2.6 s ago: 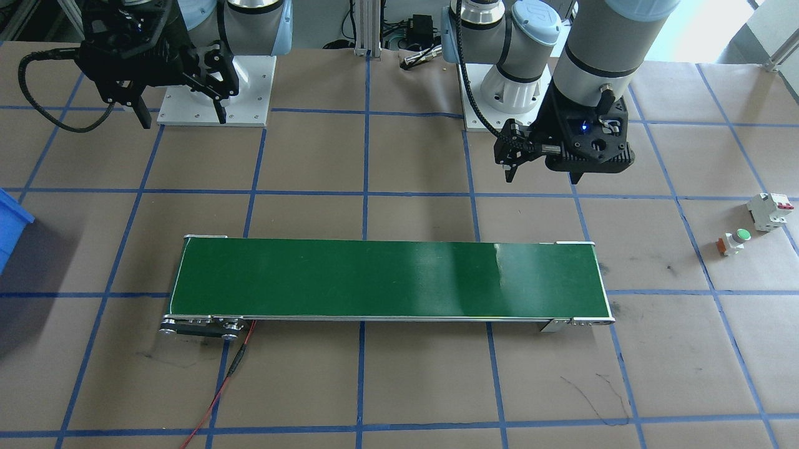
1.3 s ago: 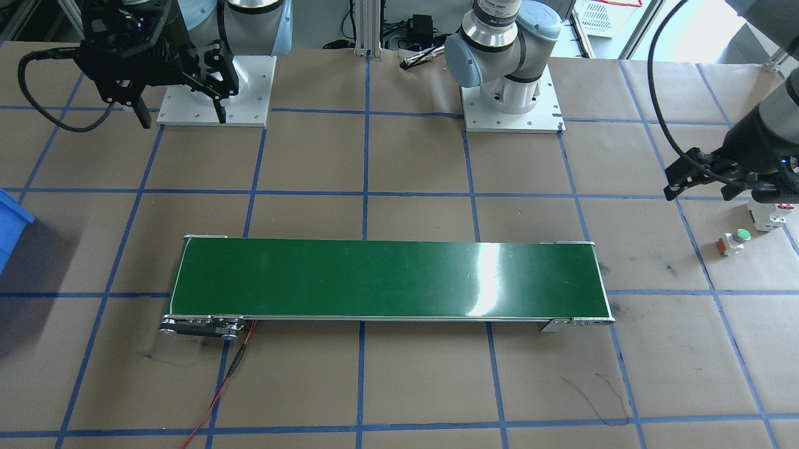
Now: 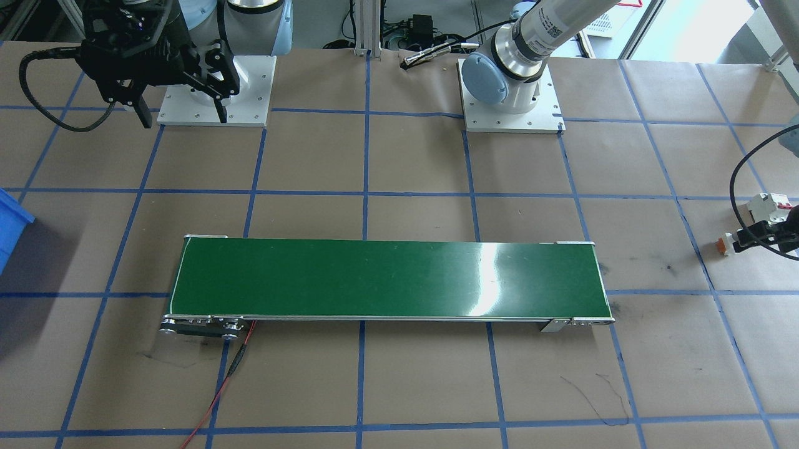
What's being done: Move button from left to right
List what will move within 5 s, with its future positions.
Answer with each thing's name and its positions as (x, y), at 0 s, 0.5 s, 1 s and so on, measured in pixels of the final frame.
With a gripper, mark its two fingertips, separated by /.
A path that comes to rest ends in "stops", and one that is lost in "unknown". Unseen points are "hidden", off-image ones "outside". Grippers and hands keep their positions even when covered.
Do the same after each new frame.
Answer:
green-capped push button: (733, 242) (733, 242) (733, 242) (731, 242) (729, 243) (734, 243) (740, 244) (709, 253) (647, 253) (582, 251) (565, 255)
right gripper: (737, 249)/(787, 249) (729, 244)/(779, 246) (718, 240)/(765, 243) (714, 238)/(753, 242) (718, 238)/(744, 241) (725, 238)/(747, 241) (730, 239)/(753, 242) (698, 247)/(721, 249) (636, 248)/(660, 249) (570, 247)/(594, 248) (554, 251)/(577, 252)

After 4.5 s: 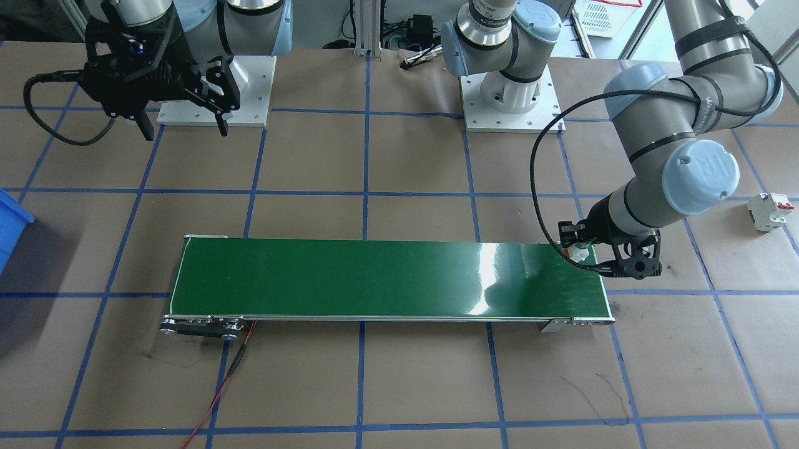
green-capped push button: (577, 251) (564, 256) (552, 261) (549, 268) (547, 274) (530, 276) (503, 276) (477, 275) (451, 274) (424, 273) (396, 272)
left gripper: (150, 140)/(225, 135) (150, 140)/(225, 135) (150, 140)/(225, 135) (150, 140)/(225, 135) (150, 140)/(225, 135) (150, 140)/(225, 135) (150, 140)/(225, 135) (168, 180)/(237, 176) (190, 226)/(250, 224) (207, 256)/(263, 255) (218, 261)/(273, 261)
right gripper: (566, 247)/(589, 248) (553, 251)/(577, 253) (540, 256)/(564, 257) (538, 263)/(562, 264) (535, 269)/(560, 270) (524, 273)/(559, 274) (508, 275)/(559, 277) (508, 252)/(570, 253) (511, 224)/(581, 226) (514, 203)/(589, 205) (515, 189)/(591, 192)

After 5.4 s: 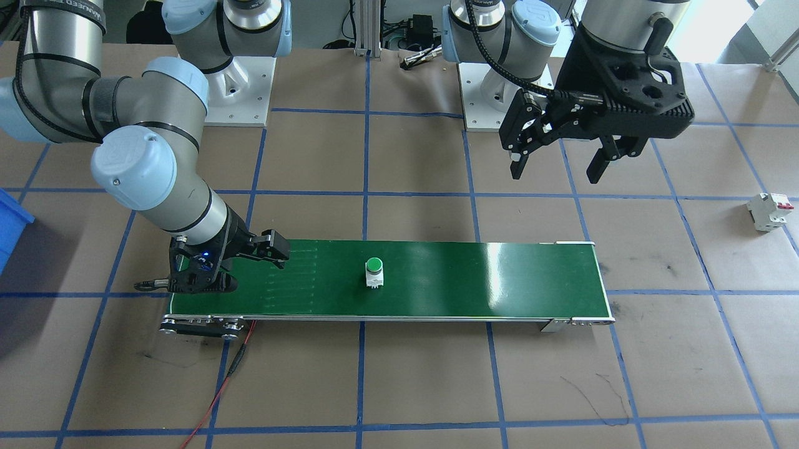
green-capped push button: (373, 272) (345, 272) (315, 272) (284, 272) (264, 274) hidden hidden hidden hidden hidden hidden
left gripper: (226, 266)/(281, 266) (232, 264)/(287, 266) (245, 266)/(298, 267) (257, 268)/(308, 269) (251, 271)/(283, 270) outside outside outside outside outside outside

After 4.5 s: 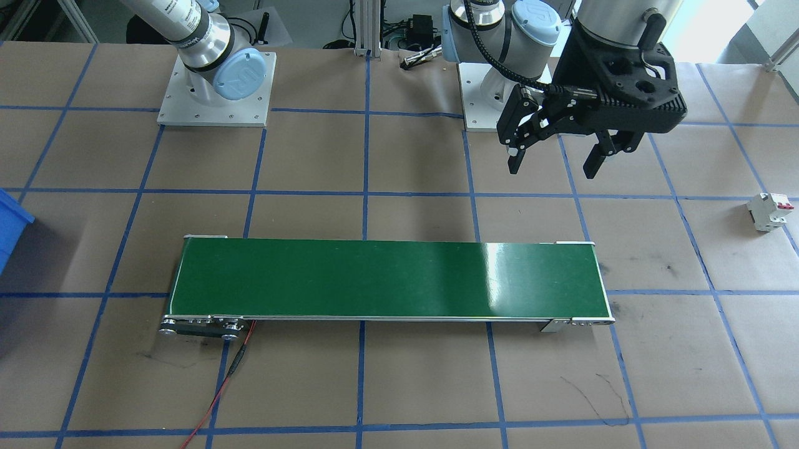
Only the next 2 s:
left gripper: outside outside outside (28, 152)/(102, 140) (120, 158)/(195, 150)

